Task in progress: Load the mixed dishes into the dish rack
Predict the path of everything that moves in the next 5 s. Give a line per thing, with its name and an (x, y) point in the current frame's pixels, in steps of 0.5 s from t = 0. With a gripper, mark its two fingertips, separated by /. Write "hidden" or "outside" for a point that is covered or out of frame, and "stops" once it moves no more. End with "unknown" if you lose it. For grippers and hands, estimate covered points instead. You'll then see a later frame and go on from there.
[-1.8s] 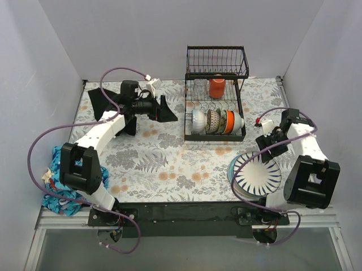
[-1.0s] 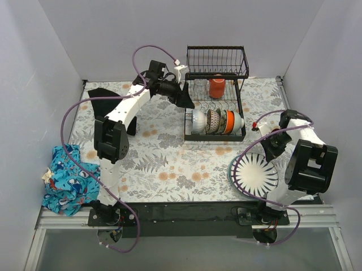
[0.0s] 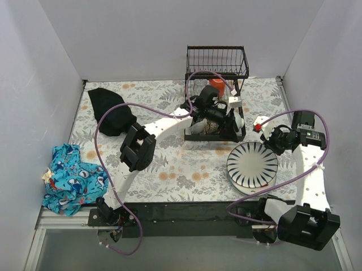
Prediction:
white plate with dark blue stripes: (252, 164) (249, 163) (248, 165) (249, 163) (252, 136) (254, 76) (235, 41) (235, 47) (241, 41) hidden hidden
robot's left gripper: (239, 132)/(239, 142) (244, 145)/(244, 151) (243, 149)/(243, 150) (244, 148)/(244, 150) (226, 110)/(233, 121) (168, 87)/(174, 90) (168, 123)/(169, 123) (177, 132)/(177, 132) (181, 134)/(181, 134) (183, 136)/(184, 136) (184, 137)/(185, 137)
robot's right gripper: (265, 145)/(265, 145) (262, 144)/(262, 144) (256, 153)/(261, 142) (256, 156)/(256, 155) (262, 130)/(263, 128) (269, 68)/(271, 67) (249, 40)/(251, 39) (244, 51)/(246, 51) (252, 42)/(254, 42) (248, 44)/(250, 44) (245, 49)/(247, 49)

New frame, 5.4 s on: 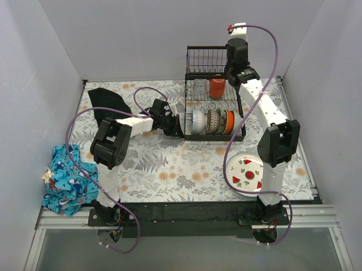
white watermelon-pattern plate: (249, 175) (249, 175) (249, 175) (249, 175) (249, 175) (250, 175) (248, 180) (246, 179) (244, 178) (248, 155) (239, 117)
robot's left gripper: (184, 137)/(185, 137) (178, 136)/(186, 135) (170, 133)/(180, 132) (182, 130)/(190, 134) (219, 167)/(226, 172) (225, 166)/(230, 169) (229, 166)/(230, 167) (230, 160)/(231, 161) (234, 156)/(234, 157) (215, 112)/(227, 122) (150, 81)/(168, 84)
robot's right gripper: (241, 53)/(243, 53) (237, 48)/(256, 46) (252, 61)/(275, 57) (278, 96)/(303, 90) (278, 149)/(295, 143) (270, 157)/(282, 152) (265, 158)/(273, 152) (259, 160)/(263, 154) (249, 163)/(249, 163) (253, 150)/(253, 150) (248, 101)/(248, 100)

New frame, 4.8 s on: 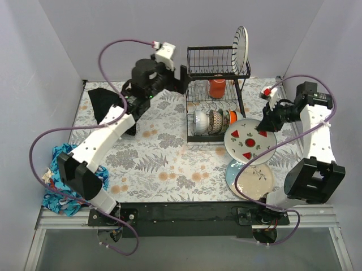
white watermelon-pattern plate: (250, 142) (227, 90) (212, 55) (218, 45) hidden hidden hidden hidden hidden (230, 51) (230, 51)
robot's left gripper: (175, 72)/(193, 79) (152, 111)/(168, 113) (154, 121)/(170, 122) (156, 123)/(171, 123) (158, 123)/(172, 122) (159, 125)/(173, 124) (159, 126)/(174, 125) (159, 126)/(174, 125) (161, 123)/(175, 123) (203, 143)/(212, 149) (220, 166)/(230, 171)
robot's right gripper: (256, 128)/(257, 127) (240, 77)/(241, 76) (221, 41)/(222, 40) (233, 40)/(234, 40) (234, 40)/(236, 40) (238, 38)/(240, 38) (240, 38)/(241, 38) (235, 47)/(236, 47) (229, 44)/(245, 41) (258, 95)/(282, 85) (256, 152)/(275, 142)

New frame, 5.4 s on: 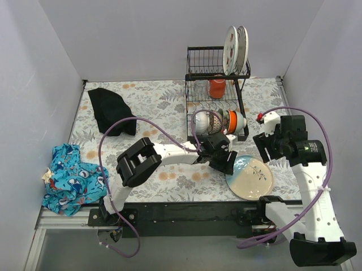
cream and light blue plate: (250, 177) (251, 183) (233, 178) (226, 176) (220, 176) (217, 154) (216, 113) (213, 61) (218, 47) (221, 38) hidden
robot's left gripper: (224, 170)/(232, 174) (228, 172)/(229, 172) (210, 164)/(211, 164) (213, 154)/(214, 155) (214, 152)/(214, 153) (208, 130)/(218, 143) (139, 80)/(161, 84) (150, 123)/(165, 123) (165, 135)/(165, 135) stops
robot's right gripper: (261, 154)/(277, 147) (259, 160)/(276, 148) (242, 164)/(252, 150) (236, 166)/(242, 155) (231, 169)/(232, 163) (231, 163)/(231, 162) (232, 109)/(233, 107) (224, 56)/(226, 55) (229, 48)/(231, 48) (227, 45)/(230, 45) (227, 54)/(229, 53)

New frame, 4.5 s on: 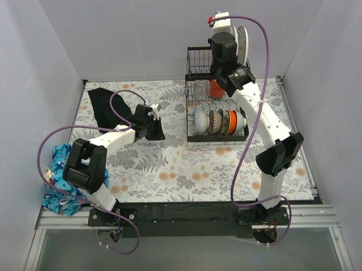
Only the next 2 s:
cream and light blue plate: (221, 38) hidden hidden (226, 50) (226, 50)
robot's left gripper: (164, 138)/(165, 138) (164, 138)/(165, 138) (164, 138)/(165, 138) (159, 135)/(173, 135) (156, 114)/(173, 118)
robot's right gripper: (227, 45)/(230, 44) (227, 53)/(230, 53) (226, 55)/(228, 54) (215, 57)/(237, 54) (250, 100)/(273, 98)

